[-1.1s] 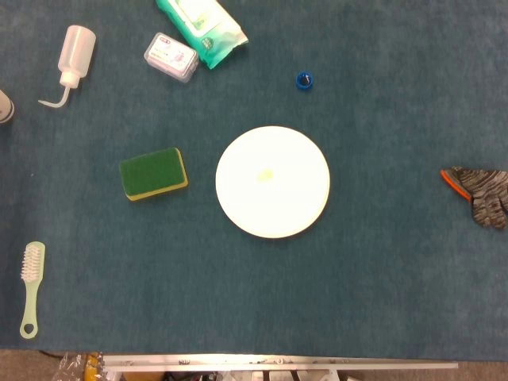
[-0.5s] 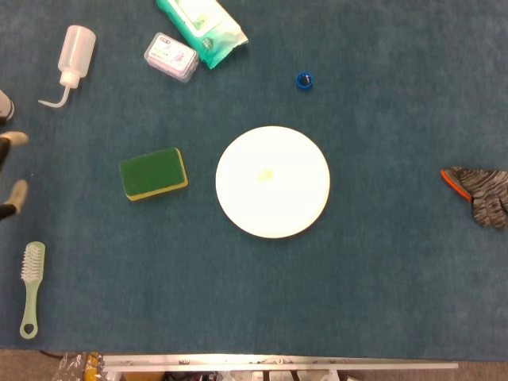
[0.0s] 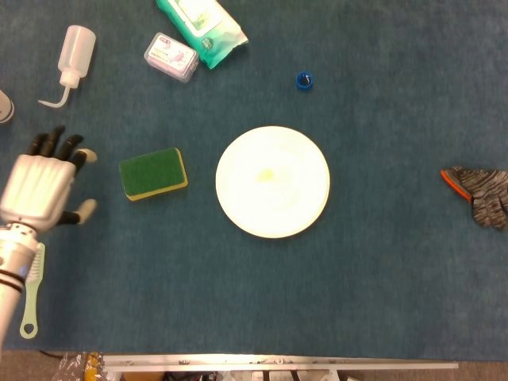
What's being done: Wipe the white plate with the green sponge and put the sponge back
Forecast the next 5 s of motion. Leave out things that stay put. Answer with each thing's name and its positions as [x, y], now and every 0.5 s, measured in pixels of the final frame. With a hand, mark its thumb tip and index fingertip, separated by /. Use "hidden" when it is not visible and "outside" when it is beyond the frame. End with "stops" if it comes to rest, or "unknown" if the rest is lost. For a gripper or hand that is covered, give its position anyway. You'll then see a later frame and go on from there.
green and yellow sponge: [153, 174] [153, 174] [153, 174] [152, 175] [148, 178] [167, 178] [196, 171] [223, 173] [232, 174] [235, 177] [245, 180]
five-fingered robot hand: [94, 202]/[94, 157] [120, 204]/[118, 152] [130, 204]/[125, 152] [137, 203]/[133, 152] [124, 202]/[130, 157] [134, 199]/[151, 149] [165, 192]/[183, 144] [193, 189]/[213, 146] [207, 188]/[226, 147] [211, 186]/[231, 148] [221, 187]/[242, 150]

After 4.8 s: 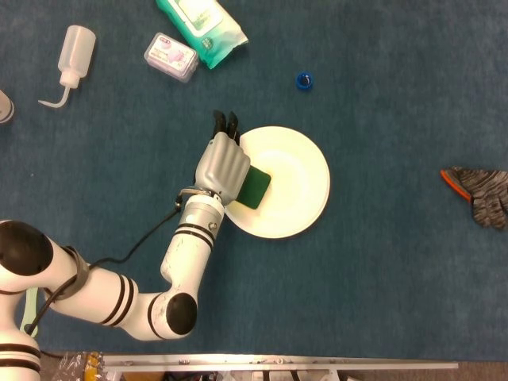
green and yellow sponge: [240, 182] [248, 175] [243, 164] [245, 173] [244, 171] [247, 171] [258, 180] [247, 160] [247, 170] [242, 180] [204, 170]
five-fingered robot hand: [217, 190]/[237, 152] [223, 182]/[246, 145] [218, 172]/[241, 135] [218, 178]/[244, 145] [213, 174]/[240, 143] [216, 174]/[243, 142] [227, 181]/[256, 151] [216, 163]/[244, 132] [216, 172]/[243, 140] [216, 185]/[240, 151] [179, 182]/[201, 142]

